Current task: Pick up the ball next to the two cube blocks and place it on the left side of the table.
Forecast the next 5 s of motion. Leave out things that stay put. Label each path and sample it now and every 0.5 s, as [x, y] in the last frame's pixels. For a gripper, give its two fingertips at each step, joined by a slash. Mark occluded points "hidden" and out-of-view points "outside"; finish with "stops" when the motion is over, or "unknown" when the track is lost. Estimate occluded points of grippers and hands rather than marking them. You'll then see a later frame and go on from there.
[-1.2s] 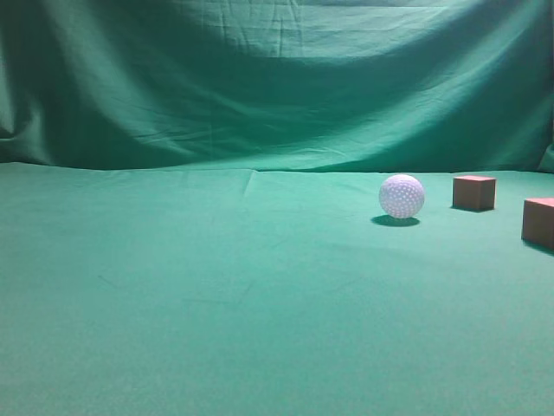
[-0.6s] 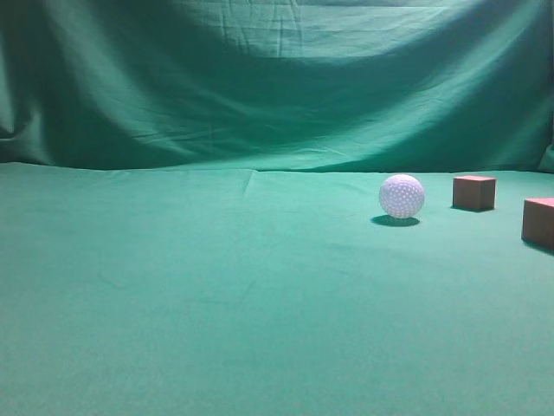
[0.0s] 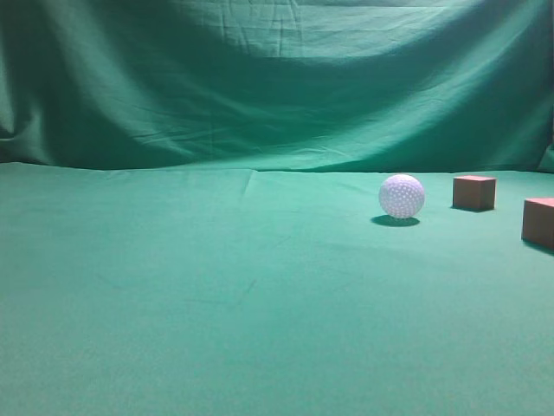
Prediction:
white dimpled ball: [402, 196] [402, 196] [402, 196] [402, 196] [402, 196] [402, 196] [291, 108] [145, 107] [59, 169] [58, 185] [55, 186]
robot's right gripper: outside outside outside outside [393, 125]/[430, 124] [357, 210]/[397, 205] [308, 145]/[331, 145] [77, 97]/[107, 101] [23, 186]/[56, 184] [24, 126]/[89, 129] outside

